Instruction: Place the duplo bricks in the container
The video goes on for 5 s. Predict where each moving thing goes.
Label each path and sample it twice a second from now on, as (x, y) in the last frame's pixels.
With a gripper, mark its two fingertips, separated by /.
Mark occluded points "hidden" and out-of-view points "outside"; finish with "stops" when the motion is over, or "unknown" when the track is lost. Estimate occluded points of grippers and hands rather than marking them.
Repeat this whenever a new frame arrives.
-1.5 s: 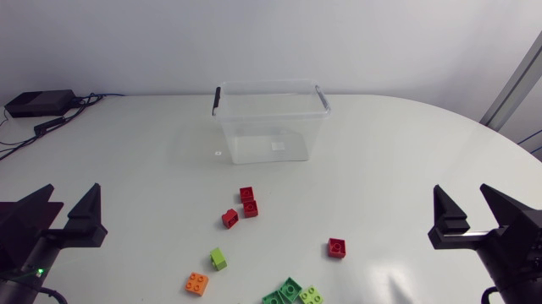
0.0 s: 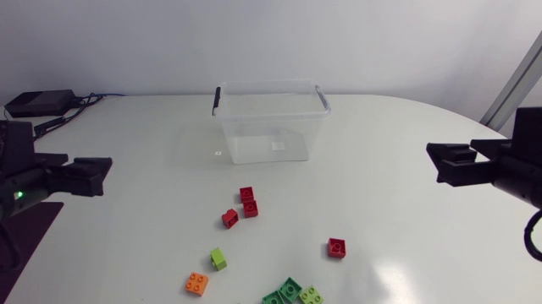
red duplo brick: (229, 219) (229, 219) (229, 219) (229, 219) (229, 219) (229, 219) (227, 206) (227, 144) (235, 111) (244, 130) (248, 136)
red duplo brick: (336, 247) (336, 247) (336, 247) (336, 247) (336, 247) (336, 247) (336, 247) (337, 246) (340, 238) (328, 177) (317, 144)
robot's left gripper: (72, 163)/(118, 168) (115, 167)/(150, 183) (167, 194)/(189, 214) (200, 207)/(221, 226) (220, 216)/(235, 231) (225, 222)/(231, 230) (222, 210)/(227, 216) (219, 142)/(225, 148) (229, 100)/(236, 104) (222, 97)/(242, 106) (193, 96)/(224, 114)
robot's right gripper: (423, 148)/(470, 146) (401, 166)/(440, 164) (388, 192)/(423, 186) (366, 225)/(390, 203) (354, 245)/(371, 217) (345, 260)/(354, 227) (342, 261)/(351, 227) (338, 269)/(343, 238) (345, 257)/(347, 244) (329, 193)/(335, 181) (309, 129)/(317, 121)

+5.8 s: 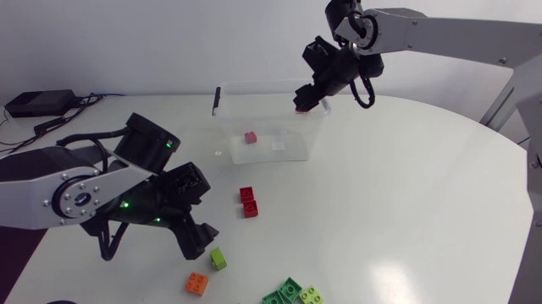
red duplo brick: (302, 107) (302, 121) (302, 135) (302, 141) (302, 141) (302, 141) hidden hidden hidden (302, 141) (302, 141)
lime green duplo brick: (218, 258) (218, 258) (218, 258) (214, 228) (207, 180) (203, 146) (221, 125) (238, 105) (251, 115) (252, 149) (252, 149)
dark green duplo brick: (290, 290) (290, 290) (290, 290) (290, 290) (289, 290) (289, 285) (293, 262) (296, 239) (294, 192) (287, 126) (286, 98)
robot's left gripper: (198, 207)/(216, 241) (206, 237)/(219, 275) (208, 259)/(215, 283) (215, 245)/(220, 257) (201, 172)/(209, 183) (196, 153)/(204, 163) (198, 110)/(209, 118) (227, 94)/(236, 101) (240, 97)/(255, 106) (206, 86)/(236, 104) (183, 193)/(205, 221)
robot's right gripper: (299, 107)/(314, 98) (294, 125)/(320, 106) (306, 228)/(327, 196) (310, 283)/(324, 243) outside/(308, 264) outside/(301, 264) outside/(302, 280) (301, 282)/(306, 267) (296, 213)/(304, 201) (291, 137)/(301, 129) (289, 107)/(300, 101)

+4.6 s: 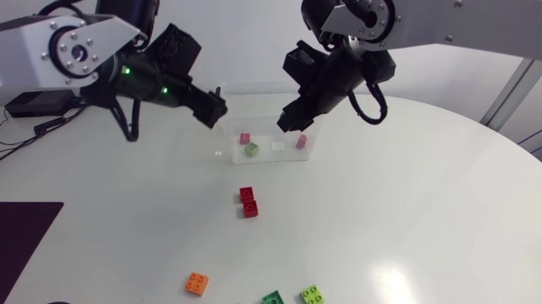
dark green duplo brick: (286, 117) (286, 94) (291, 148) stops
orange duplo brick: (196, 284) (196, 284) (196, 284) (191, 285) (185, 285) (190, 270) (195, 255) (197, 247) (197, 231) (204, 162) (218, 126)
robot's left gripper: (199, 99)/(229, 119) (180, 206)/(201, 236) (176, 249)/(191, 285) (179, 275)/outside (189, 281)/(196, 293) (194, 245)/(202, 254) (195, 237)/(211, 257) (181, 242)/(195, 271) (194, 249)/(198, 260) (200, 154)/(206, 164) (213, 125)/(221, 133)
robot's right gripper: (290, 130)/(301, 123) (290, 105)/(300, 100) (288, 108)/(311, 95) (302, 136)/(331, 117) (321, 174)/(349, 150) (326, 217)/(349, 187) (326, 225)/(349, 193) (323, 240)/(343, 206) (322, 260)/(341, 223) (314, 295)/(331, 255) outside/(323, 269)

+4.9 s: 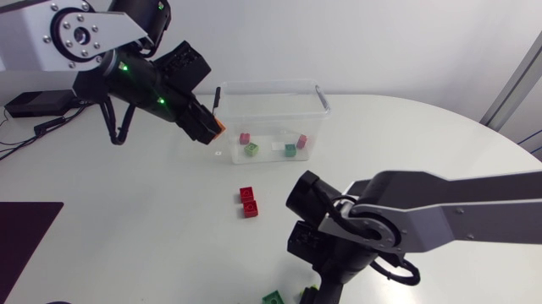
dark green duplo brick: (290, 150) (290, 150) (290, 150) (290, 150) (290, 150) (290, 150) (290, 150) (277, 138) (272, 135) stops
orange duplo brick: (215, 128) (229, 115) (244, 102) (251, 103) (280, 131) (289, 135) stops
lime green duplo brick: (311, 295) hidden hidden hidden hidden (300, 109) (298, 104) (294, 135) (293, 144) stops
robot's left gripper: (211, 128)/(219, 137) (225, 106)/(233, 113) (237, 94)/(246, 100) (246, 89)/(259, 96) (222, 82)/(249, 97) (203, 145)/(226, 173) (202, 218)/(216, 257) (211, 254)/(221, 299) (220, 279)/outside (220, 293)/outside (223, 300)/outside
robot's right gripper: outside/(324, 267) outside/(319, 272) (314, 299)/(322, 279) (323, 252)/(332, 240) (313, 165)/(324, 157) (300, 117)/(311, 111) (294, 108)/(304, 103) (291, 109)/(315, 99) (309, 165)/(339, 142) (305, 251)/(328, 215) (311, 262)/(332, 225)

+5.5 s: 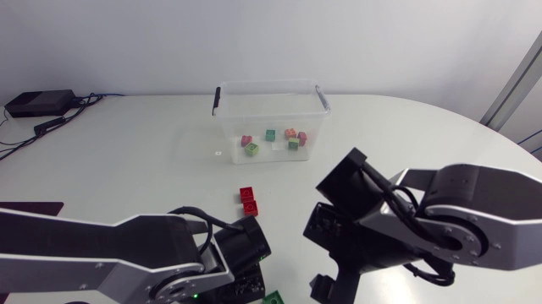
lime green duplo brick: hidden hidden hidden (227, 177) (222, 170) (217, 163) (238, 113) hidden (262, 141) stops
translucent blue duplo brick: hidden hidden hidden hidden hidden (298, 292) (308, 244) (304, 175) (294, 119) (291, 92) hidden
robot's left gripper: outside (220, 264)/(225, 280) (224, 188)/(231, 202) (219, 185)/(226, 198) (211, 181)/(217, 193) (207, 177)/(214, 190) (230, 114)/(238, 122) (233, 104)/(244, 110) (220, 90)/(246, 104) (213, 116)/(238, 141) (224, 199)/(238, 240)
robot's right gripper: (312, 288)/(329, 244) outside/(311, 280) outside/(320, 297) outside/(306, 295) outside/(298, 298) outside/(299, 290) (314, 258)/(313, 242) (307, 188)/(311, 174) (296, 132)/(303, 121) (293, 100)/(302, 93) (288, 93)/(296, 87)

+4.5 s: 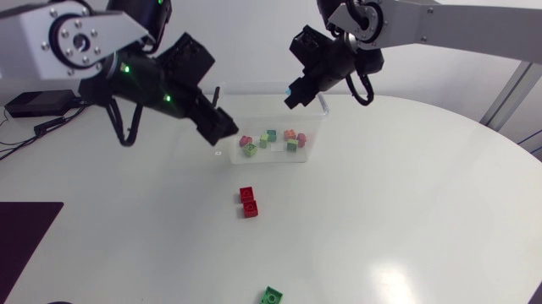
lime green duplo brick: (292, 145) (292, 145) (295, 149) (297, 152) stops
translucent blue duplo brick: (291, 92) hidden hidden hidden (272, 147) stops
dark green duplo brick: (271, 297) (271, 297) (274, 298) (276, 300) (278, 300) (284, 300) (290, 301) (292, 301) stops
robot's left gripper: (213, 116)/(238, 141) (224, 199)/(238, 240) (235, 241)/(241, 284) (246, 281)/(246, 297) (280, 274)/(280, 287) (258, 302)/outside (279, 259)/(281, 272) (236, 221)/(244, 254) (221, 212)/(232, 247) (202, 196)/(217, 227) (198, 194)/(213, 225)
robot's right gripper: (293, 100)/(302, 93) (288, 93)/(296, 87) (286, 105)/(307, 90) (329, 145)/(354, 125) (335, 221)/(356, 194) (328, 244)/(346, 210) (330, 287)/(342, 245) outside/(305, 269) outside/(298, 274) outside/(302, 281) outside/(298, 289)

